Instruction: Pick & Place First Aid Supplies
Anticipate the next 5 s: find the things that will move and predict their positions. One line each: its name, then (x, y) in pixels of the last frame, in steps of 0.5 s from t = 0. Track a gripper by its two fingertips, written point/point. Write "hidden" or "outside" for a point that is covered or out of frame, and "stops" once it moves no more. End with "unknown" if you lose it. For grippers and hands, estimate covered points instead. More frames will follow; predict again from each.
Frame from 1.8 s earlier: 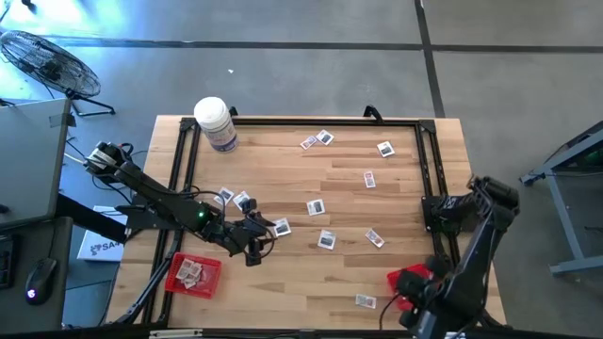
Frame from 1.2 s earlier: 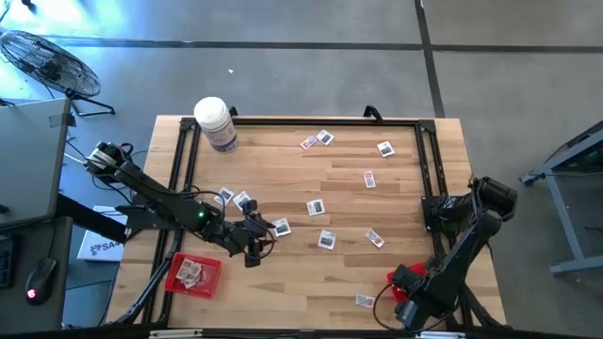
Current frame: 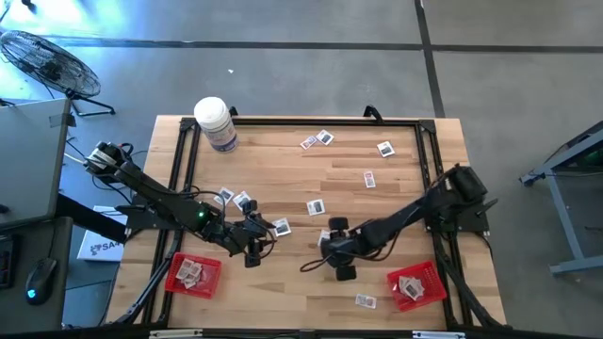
robot's right gripper: (329, 257)/(328, 247) (327, 251)/(328, 244) (323, 250)/(324, 243) (329, 247)/(330, 240) (332, 240)/(333, 239) (330, 241)/(330, 241) (331, 248)/(331, 245) stops

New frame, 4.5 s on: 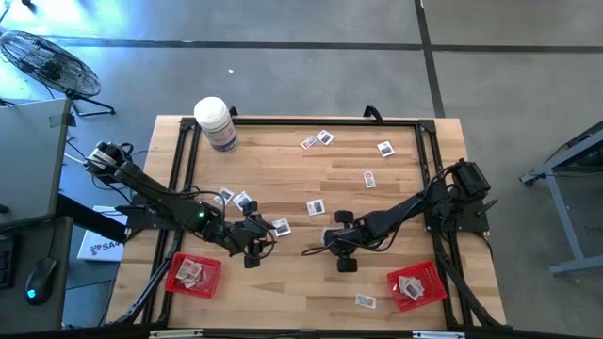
white square packet with dark label: (329, 235) (330, 235) (332, 241) (334, 247) (343, 255) (383, 271) (400, 282) (402, 287) stops
robot's right gripper: (333, 242)/(333, 242) (333, 246)/(333, 246) (334, 254)/(334, 254) (334, 253)/(334, 253) (341, 259)/(341, 259) (384, 274)/(384, 274) (409, 287)/(409, 287) (412, 297)/(413, 294) (365, 256)/(367, 251) (308, 219)/(310, 215) (306, 217)/(309, 210)

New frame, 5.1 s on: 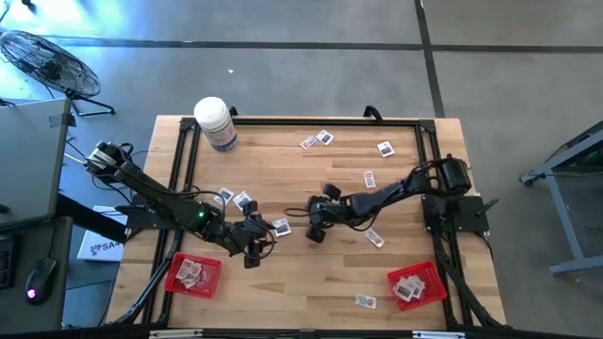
white square packet with dark label: hidden hidden hidden hidden hidden hidden (319, 209) (344, 232) (369, 255) (394, 278) hidden
robot's right gripper: (306, 216)/(309, 209) (308, 218)/(309, 213) (312, 215)/(313, 213) (314, 216)/(314, 216) (319, 220)/(320, 217) (325, 223)/(326, 217) (329, 222)/(329, 219) (330, 219)/(330, 219) (337, 234)/(337, 234) (402, 292)/(402, 292) (415, 288)/(415, 288)

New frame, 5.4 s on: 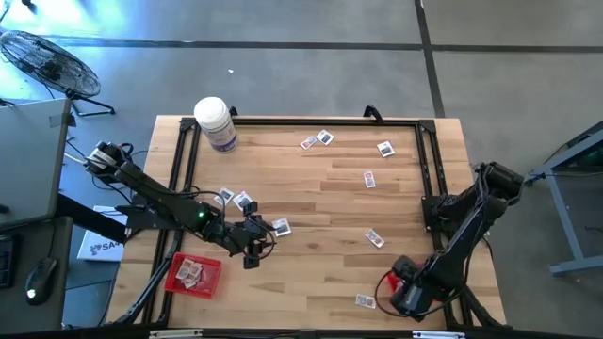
narrow white ointment packet: (375, 238) (375, 238) (375, 238) (375, 238) (375, 238) (375, 238) (375, 236) hidden (353, 245) (337, 258) (328, 263)
robot's left gripper: (276, 230)/(276, 243) (276, 230)/(276, 243) (276, 230)/(276, 243) (276, 231)/(276, 243) (276, 231)/(276, 243) (276, 231)/(276, 243) (276, 231)/(276, 243) (276, 231)/(276, 243) (276, 228)/(277, 241) (280, 232)/(281, 245) (303, 255)/(301, 268)
robot's right gripper: (412, 293)/(415, 291) (398, 282)/(401, 278) (372, 256)/(374, 249) (378, 249)/(379, 240) (378, 244)/(379, 237) (379, 245)/(380, 239) (378, 241)/(378, 240) (373, 244)/(373, 244) (365, 250)/(365, 250) (344, 267)/(344, 267) (338, 268)/(338, 268)

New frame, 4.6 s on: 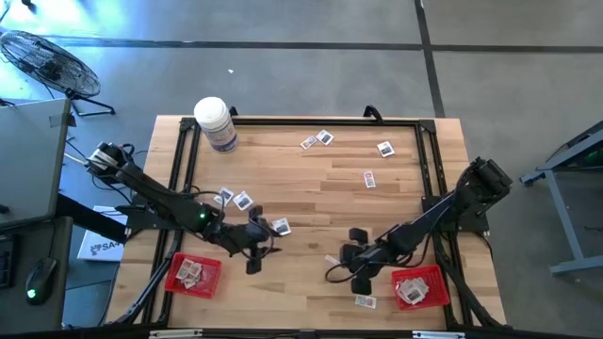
narrow white ointment packet: (334, 261) (327, 264) (323, 267) (320, 266) (318, 266) hidden hidden (195, 276) hidden (189, 276) (190, 272)
robot's left gripper: (282, 236)/(282, 249) (306, 255)/(304, 268) (322, 260)/(320, 273) (322, 260)/(321, 271) (321, 264)/(321, 264) (288, 257)/(288, 257) (208, 272)/(208, 272) (193, 265)/(194, 266) (196, 272)/(199, 279) (240, 265)/(242, 274) (267, 240)/(270, 248)
robot's right gripper: (342, 267)/(342, 267) (337, 270)/(337, 270) (331, 273)/(331, 273) (327, 273)/(327, 273) (323, 270)/(323, 270) (324, 256)/(324, 249) (323, 248)/(323, 241) (328, 262)/(327, 255) (337, 289)/(335, 283) (357, 309)/(356, 302) (362, 307)/(361, 301)

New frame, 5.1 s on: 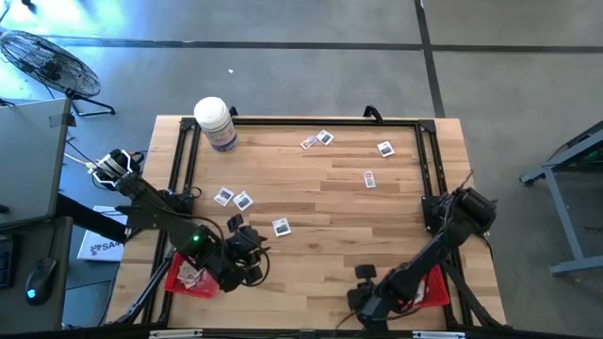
robot's left gripper: (267, 239)/(270, 247) (276, 246)/(279, 253) (282, 244)/(286, 251) (282, 244)/(286, 251) (285, 244)/(289, 251) (292, 244)/(295, 251) (294, 246)/(297, 254) (294, 247)/(297, 254) (294, 247)/(297, 254) (298, 252)/(301, 259) (310, 272)/(310, 281)
robot's right gripper: (358, 302)/(357, 296) (336, 270)/(335, 264) (337, 267)/(337, 261) (339, 264)/(339, 258) (338, 259)/(338, 259) (334, 263)/(334, 263) (325, 265)/(325, 259) (323, 262)/(323, 256) (322, 254)/(322, 254) (315, 265)/(315, 265) (312, 281)/(312, 281)

